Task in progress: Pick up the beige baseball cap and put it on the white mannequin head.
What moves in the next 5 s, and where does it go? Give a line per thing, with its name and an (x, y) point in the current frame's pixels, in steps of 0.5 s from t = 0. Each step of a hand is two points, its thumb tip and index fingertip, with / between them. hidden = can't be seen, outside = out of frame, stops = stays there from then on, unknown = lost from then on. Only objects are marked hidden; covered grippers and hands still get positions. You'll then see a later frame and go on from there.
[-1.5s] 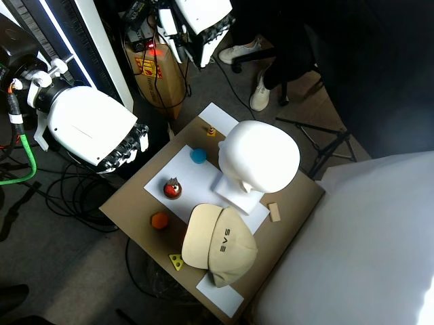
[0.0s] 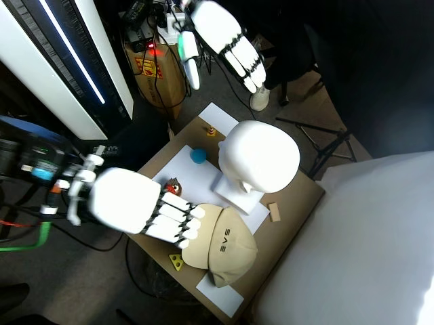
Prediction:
beige baseball cap: (220, 244) (220, 244) (220, 244) (220, 244) (220, 244) (220, 244) (216, 244) (220, 252) (227, 270) (257, 265) (300, 219)
left white robot hand: (170, 203)/(203, 212) (180, 214)/(209, 223) (191, 225)/(215, 234) (197, 226)/(223, 234) (203, 227)/(231, 235) (209, 229)/(235, 236) (214, 232)/(225, 237) (224, 245)/(239, 253) (252, 253)/(273, 261) (293, 246)/(315, 248) (324, 177)/(351, 169)

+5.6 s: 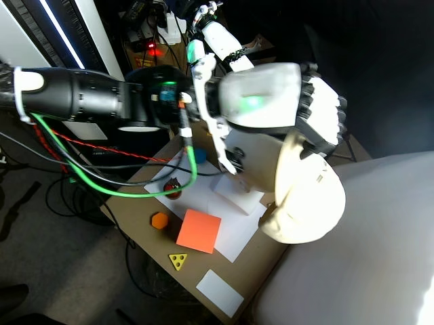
beige baseball cap: (302, 188) (270, 165) (265, 159) (259, 153) (254, 149) (252, 148) stops
left white robot hand: (310, 133)/(332, 121) (248, 110)/(262, 105) (238, 111)/(251, 106) (227, 112)/(239, 107) (219, 113)/(230, 108) (217, 112)/(227, 109) (216, 111)/(232, 104) (205, 111)/(229, 103) (182, 116)/(211, 125) (161, 123)/(189, 143) (140, 119)/(151, 134)
right white robot hand: (203, 89)/(252, 98) (203, 89)/(252, 98) (211, 86)/(261, 95) (219, 83)/(269, 91) (223, 85)/(272, 92) (219, 89)/(269, 98) (218, 90)/(269, 99) (219, 87)/(271, 93) (212, 78)/(266, 85) (198, 71)/(244, 76) (181, 66)/(205, 63)

